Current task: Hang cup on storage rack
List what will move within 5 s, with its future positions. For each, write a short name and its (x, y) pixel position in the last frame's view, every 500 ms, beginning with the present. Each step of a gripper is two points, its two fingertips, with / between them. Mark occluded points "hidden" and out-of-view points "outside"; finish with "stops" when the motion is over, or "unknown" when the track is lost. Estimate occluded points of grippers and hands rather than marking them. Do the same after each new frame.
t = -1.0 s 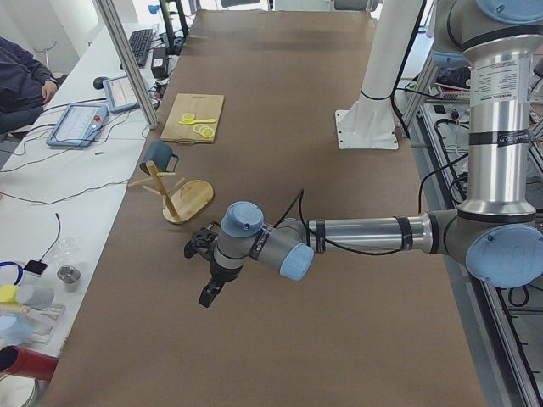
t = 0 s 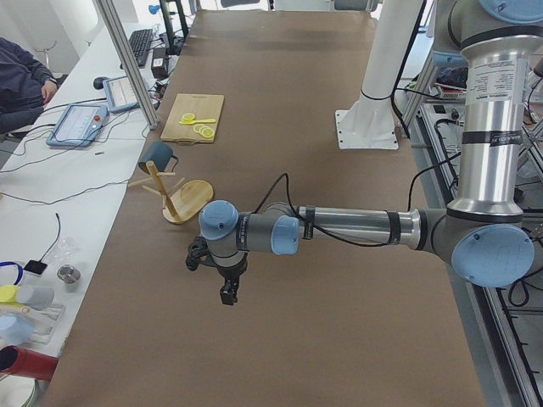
robot's left gripper: (235, 300)/(243, 271) (241, 304)/(248, 275) (241, 310)/(247, 279) (242, 307)/(249, 276) stops

